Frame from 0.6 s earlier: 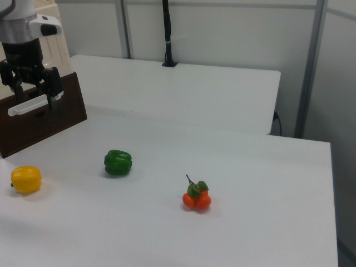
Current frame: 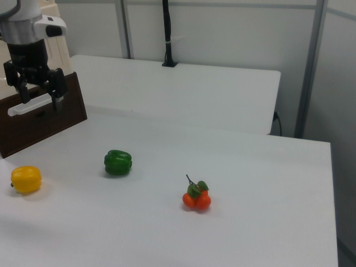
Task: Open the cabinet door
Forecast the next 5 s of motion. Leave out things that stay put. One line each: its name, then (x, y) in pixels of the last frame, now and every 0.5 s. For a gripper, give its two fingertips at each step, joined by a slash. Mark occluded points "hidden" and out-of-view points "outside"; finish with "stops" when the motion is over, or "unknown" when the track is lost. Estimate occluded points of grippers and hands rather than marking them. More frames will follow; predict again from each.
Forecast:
cream cabinet door: (24, 55) (24, 55) (24, 55) (24, 55) (24, 55) (24, 55) (24, 55) (24, 55) (27, 57) (39, 57) (55, 56)
gripper: (59, 110)/(30, 104) (63, 103)/(34, 98) (33, 83)/outside (11, 73)/outside (4, 66)/outside outside outside outside (0, 71)/outside (32, 75)/(30, 76) (77, 72)/(74, 73)

